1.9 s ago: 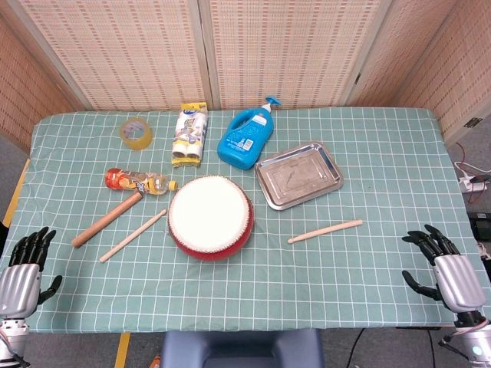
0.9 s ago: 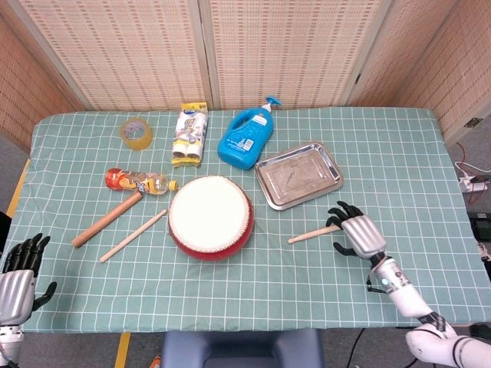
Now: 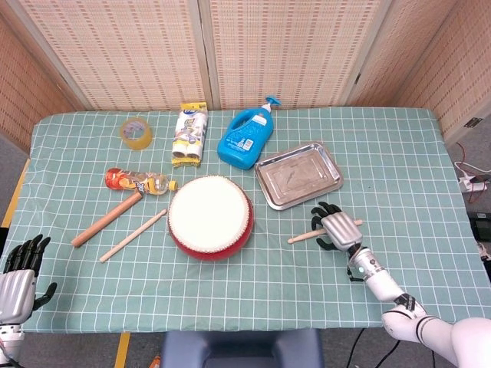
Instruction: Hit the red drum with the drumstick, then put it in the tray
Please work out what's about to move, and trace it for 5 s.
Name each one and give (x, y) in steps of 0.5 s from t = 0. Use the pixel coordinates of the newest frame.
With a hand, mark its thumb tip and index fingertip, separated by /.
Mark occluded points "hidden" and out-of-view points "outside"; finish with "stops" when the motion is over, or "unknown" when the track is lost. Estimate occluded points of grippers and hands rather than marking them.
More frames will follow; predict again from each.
light wooden drumstick: (325, 232) (324, 228) (322, 217) (329, 213) (338, 214) (337, 214) (340, 214) (354, 219) (348, 223) (344, 224) (339, 218)
right robot hand: (318, 239)/(313, 228) (315, 232)/(314, 223) (318, 219)/(317, 209) (328, 213)/(324, 208) (338, 214)/(331, 211) (337, 214)/(329, 212) (340, 215)/(332, 212) (334, 216)/(325, 217) (323, 225)/(318, 232) (321, 224)/(315, 232) (320, 222)/(316, 232)

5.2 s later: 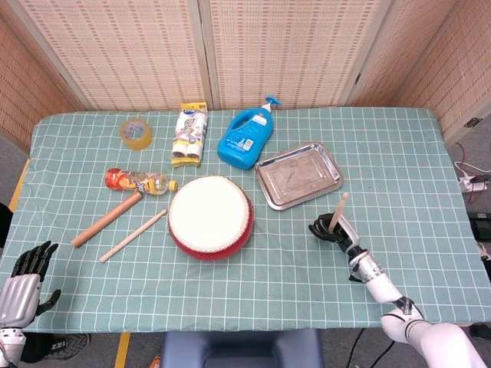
light wooden drumstick: (338, 215) (341, 211) (327, 206) (290, 198) (248, 190) (236, 187) (245, 185) (243, 179) (248, 185) stops
right robot hand: (320, 222)/(317, 232) (323, 218)/(321, 229) (313, 211)/(315, 222) (285, 202)/(288, 208) (254, 196)/(253, 192) (243, 193)/(241, 186) (250, 191)/(248, 184) (250, 185)/(248, 178) (255, 190)/(252, 183) stops

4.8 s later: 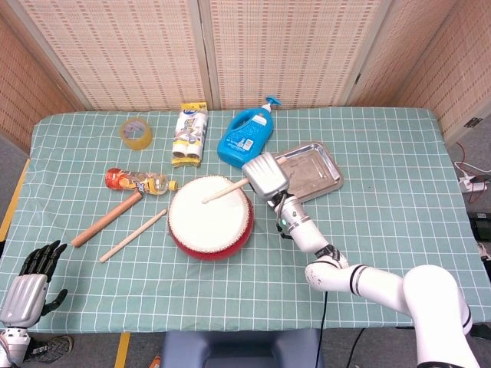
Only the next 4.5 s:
light wooden drumstick: (244, 181) (249, 189) (241, 179) (248, 181) (298, 169) (298, 174) (292, 172) (284, 162) stops
left robot hand: (66, 290)/(66, 245) (66, 291)/(66, 245) (65, 290)/(65, 244) (66, 289)/(65, 244) (70, 288)/(70, 243) (68, 289)/(67, 244) (66, 288)/(66, 243) (64, 288)/(63, 242) (63, 286)/(61, 240) (65, 279)/(62, 233)
right robot hand: (251, 186)/(249, 179) (255, 195)/(252, 188) (248, 183)/(247, 177) (255, 184)/(254, 178) (301, 174)/(302, 164) (301, 178)/(302, 168) (296, 180)/(297, 164) (292, 183)/(291, 146) (304, 170)/(302, 135) (351, 199)/(349, 174)

